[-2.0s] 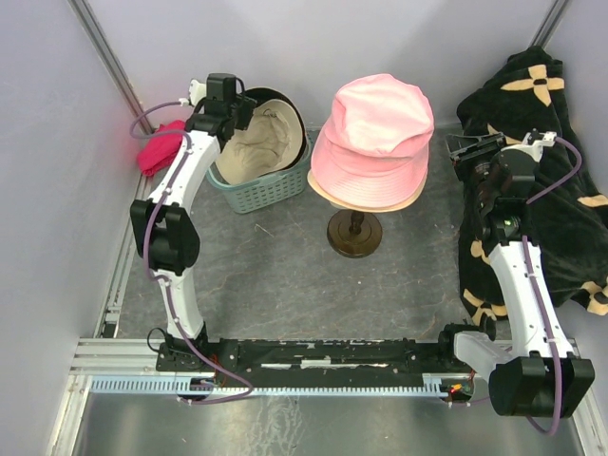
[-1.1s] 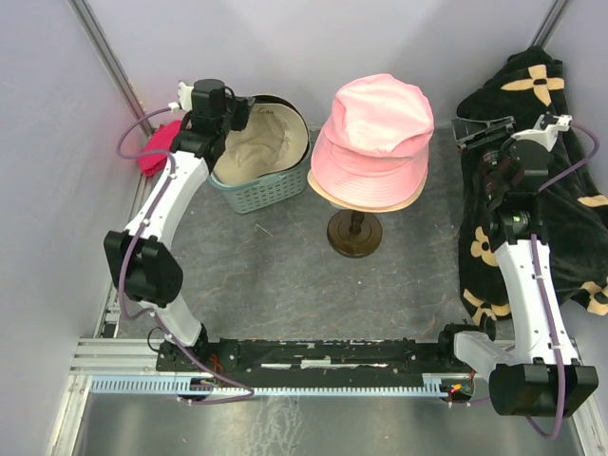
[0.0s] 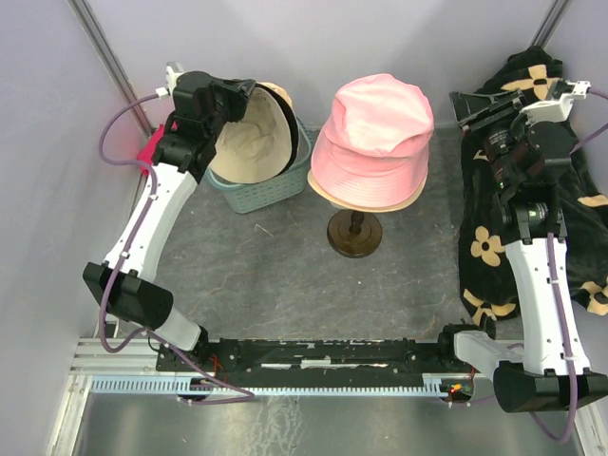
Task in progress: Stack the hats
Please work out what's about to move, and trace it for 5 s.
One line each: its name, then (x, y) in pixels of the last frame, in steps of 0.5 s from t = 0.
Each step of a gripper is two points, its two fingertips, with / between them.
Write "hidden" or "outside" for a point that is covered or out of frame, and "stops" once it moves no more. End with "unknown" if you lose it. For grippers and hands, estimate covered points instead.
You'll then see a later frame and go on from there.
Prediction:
black smiley bucket hat with beige lining: (255, 134) (263, 137) (262, 142) (260, 146) stops
plain black hat: (260, 134) (266, 135) (267, 146) (265, 153) stops
robot's left gripper: (252, 83)/(252, 83) (266, 94)/(266, 94) (255, 99)/(256, 93) (250, 100)/(251, 94) (265, 121)/(272, 113) (275, 149)/(289, 148) (277, 157)/(290, 157) (279, 162)/(293, 162) stops
robot's right gripper: (455, 93)/(461, 100) (444, 96)/(450, 104) (440, 98)/(446, 105) (436, 99)/(442, 106) (432, 101)/(438, 108) (431, 102)/(437, 108) (432, 103)/(439, 109) (435, 102)/(442, 109) stops

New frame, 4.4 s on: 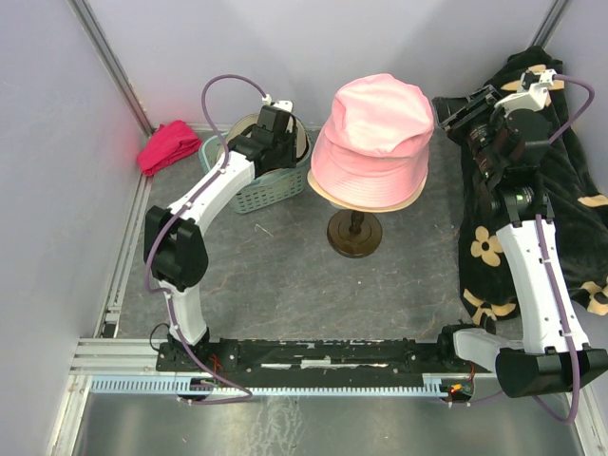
black smiley bucket hat with beige lining: (262, 149) (261, 150) (261, 150) (260, 149) (258, 146) (256, 142) (249, 129) (239, 108) (241, 100) (240, 95) (245, 97)
robot's left gripper: (279, 160)/(292, 161) (278, 161)/(291, 162) (277, 163)/(288, 163) (281, 165)/(281, 165) (263, 141)/(263, 141) (259, 110)/(259, 110) (246, 80)/(246, 80) (233, 49)/(233, 49) (229, 44)/(229, 44) (226, 30)/(226, 30) (230, 36)/(230, 36)
robot's right gripper: (438, 98)/(446, 105) (436, 99)/(444, 105) (434, 98)/(442, 104) (435, 98)/(443, 104) (439, 89)/(448, 95) (439, 89)/(447, 95) (440, 88)/(448, 94) (453, 74)/(462, 81) (481, 20)/(495, 25) (376, 5)/(390, 2) (264, 94)/(283, 80)

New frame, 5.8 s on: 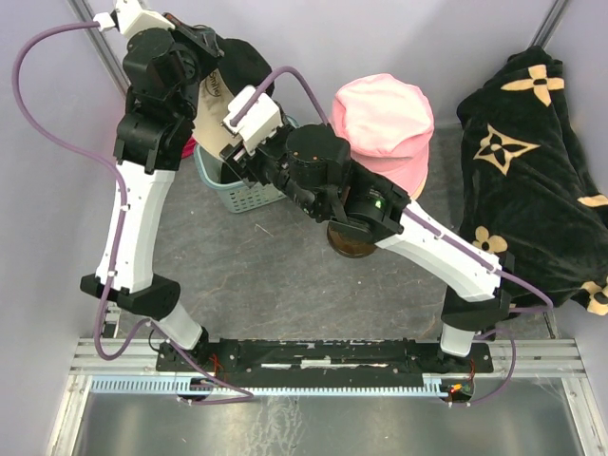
black smiley bucket hat with beige lining: (231, 93) (230, 91) (228, 91) (227, 90) (226, 77) (248, 51) (254, 48) (281, 45) (308, 43) (319, 44) (327, 41)
robot's left gripper: (211, 31)/(211, 31) (209, 30)/(209, 30) (203, 32)/(203, 32) (203, 25)/(203, 25) (211, 6)/(211, 6) outside outside outside outside outside outside
robot's right gripper: (230, 148)/(254, 124) (217, 150)/(240, 127) (224, 134)/(248, 114) (246, 106)/(249, 104) (258, 73)/(258, 73) (283, 40)/(283, 40) (289, 27)/(289, 27) (319, 11)/(319, 11) outside outside outside

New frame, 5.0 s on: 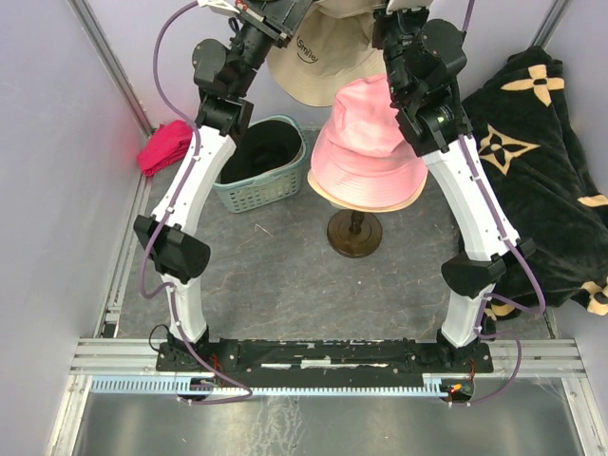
black smiley bucket hat with beige lining: (327, 42) (335, 36) (346, 32) (361, 23) (376, 29) (390, 36) (392, 37) (384, 39) (380, 40) (374, 40) (366, 40)
robot's left gripper: outside outside outside outside outside (321, 39)/(323, 30) (324, 36)/(328, 29) (340, 55)/(352, 56) (340, 61)/(361, 68) (332, 55)/(357, 64) (331, 54)/(355, 61)

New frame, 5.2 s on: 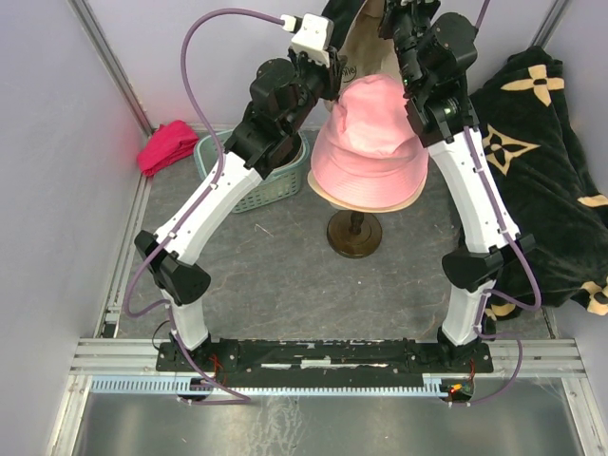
black smiley bucket hat with beige lining: (363, 40) (363, 40) (364, 44) (368, 46) (371, 47) (378, 49) (384, 53) (380, 58) (375, 66) (372, 76) (370, 87)
robot's left gripper: (338, 55)/(344, 57) (336, 50)/(336, 50) (333, 52)/(333, 52) (335, 54)/(335, 54) (333, 56)/(333, 56) (340, 60)/(340, 60) (350, 72)/(350, 72) (346, 82)/(346, 82) (341, 92)/(341, 92) (341, 102)/(341, 102) (338, 116)/(338, 116)
robot's right gripper: outside outside outside (414, 7)/(414, 7) (418, 22)/(418, 22) (430, 39)/(430, 39) (441, 56)/(441, 56) (437, 70)/(437, 70) (431, 85)/(431, 85) (429, 99)/(429, 99) (423, 115)/(423, 115)

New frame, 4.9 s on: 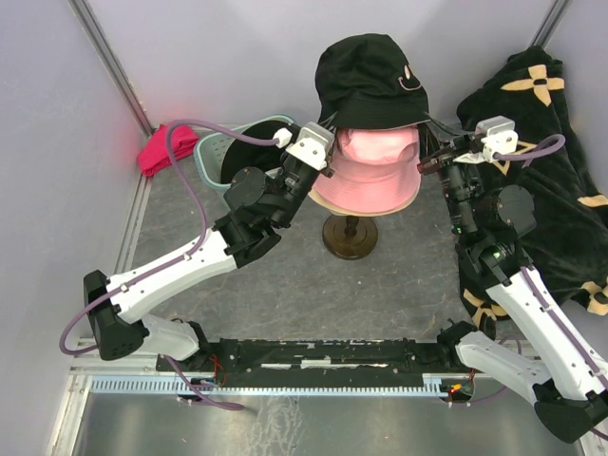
black smiley bucket hat with beige lining: (371, 84) (370, 92) (370, 97) (370, 104) (365, 104) (360, 101) (356, 98) stops
robot's left gripper: (339, 113)/(339, 113) (336, 127)/(336, 127) (335, 132)/(335, 132) (337, 142)/(337, 142) (336, 143)/(336, 143) (325, 137)/(325, 137) stops
robot's right gripper: (424, 111)/(424, 111) (421, 123)/(421, 123) (421, 128)/(421, 128) (422, 136)/(422, 136) (423, 137)/(427, 136) (462, 141)/(470, 142) (453, 131)/(456, 138) (421, 123)/(418, 132) (423, 119)/(420, 127) (425, 118)/(421, 125) (422, 115)/(420, 118)

